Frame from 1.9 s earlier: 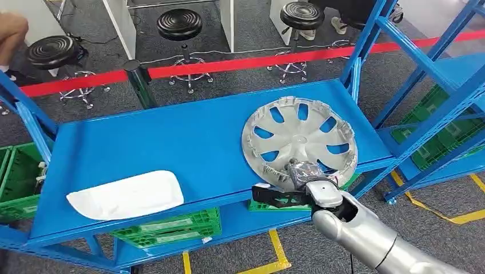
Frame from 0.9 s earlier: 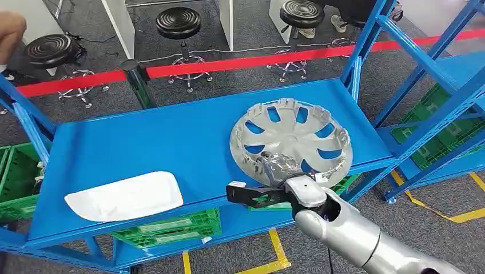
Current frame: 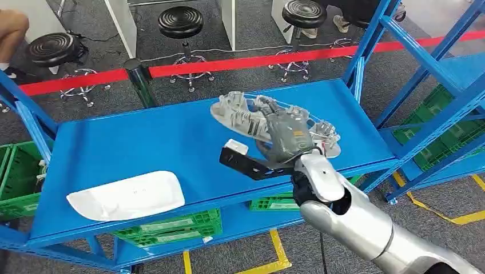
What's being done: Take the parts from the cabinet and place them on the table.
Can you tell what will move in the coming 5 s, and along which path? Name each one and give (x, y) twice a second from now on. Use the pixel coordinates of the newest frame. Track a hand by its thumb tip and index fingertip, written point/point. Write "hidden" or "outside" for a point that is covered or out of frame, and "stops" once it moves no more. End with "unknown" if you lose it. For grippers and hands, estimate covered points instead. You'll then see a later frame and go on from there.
silver plastic hubcap: (275, 126) (305, 87) (344, 70) (366, 68) (379, 80) (369, 97) (364, 111) (352, 123) (334, 127) (326, 128) (320, 129)
right robot hand: (261, 138)/(259, 104) (314, 104)/(327, 85) (359, 92)/(381, 82) (379, 90)/(407, 87) (393, 108)/(425, 110) (396, 145)/(425, 147) (399, 174)/(423, 174) (403, 179)/(420, 170) (402, 179)/(418, 164) (402, 179)/(418, 160) (398, 179)/(414, 159)

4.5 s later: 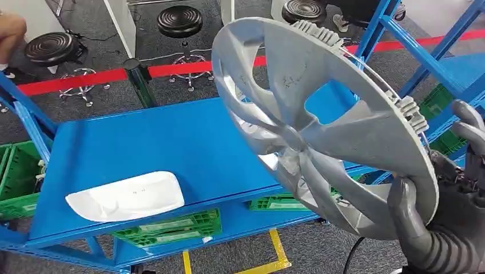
silver plastic hubcap: (326, 128) (320, 129) (316, 127) (312, 123) (312, 129) (315, 125) (312, 130) (315, 122) (315, 122) (319, 124) (326, 122)
right robot hand: (402, 179)/(418, 160) (398, 179)/(414, 159) (395, 176)/(411, 156) (388, 171)/(404, 150) (390, 172)/(407, 152) (390, 173)/(406, 152) (393, 173)/(409, 153) (390, 170)/(406, 151) (392, 170)/(408, 152) (389, 166)/(404, 151) (397, 167)/(413, 150)

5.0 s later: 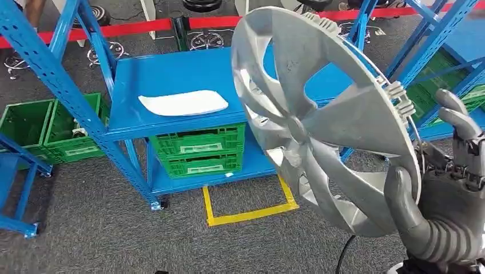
silver plastic hubcap: (326, 122) (326, 117) (323, 119) (320, 118) (317, 116) (317, 117) (316, 117) (315, 117) (312, 114) (309, 117) (307, 121)
right robot hand: (397, 167)/(413, 150) (394, 165)/(408, 146) (397, 165)/(411, 148) (394, 163)/(408, 146) (390, 160)/(404, 144) (387, 160)/(402, 144) (386, 162)/(400, 144) (383, 162)/(398, 144) (379, 160)/(394, 141) (377, 164)/(393, 143) (375, 167)/(391, 146)

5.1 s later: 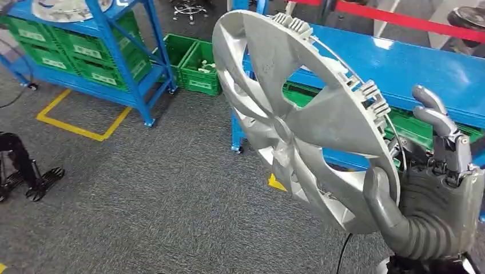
silver plastic hubcap: (306, 122) (299, 123) (293, 126) (278, 125) (267, 125) (259, 124) (254, 123) (256, 116) (258, 112) stops
right robot hand: (375, 168)/(391, 146) (364, 168)/(382, 146) (358, 170)/(376, 148) (345, 169)/(361, 146) (334, 168)/(349, 144) (327, 166)/(342, 141) (324, 162)/(338, 137) (329, 154)/(342, 131) (328, 151)/(343, 128) stops

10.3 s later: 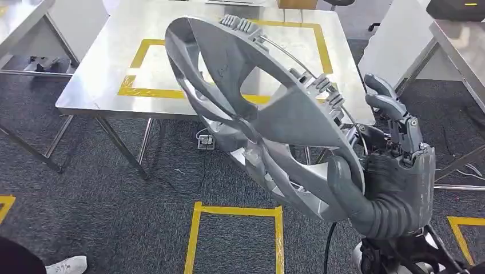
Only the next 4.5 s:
silver plastic hubcap: (265, 119) (265, 118) (265, 118) (265, 117) (267, 116) (268, 115) (269, 113) (271, 112) (270, 115) (274, 110)

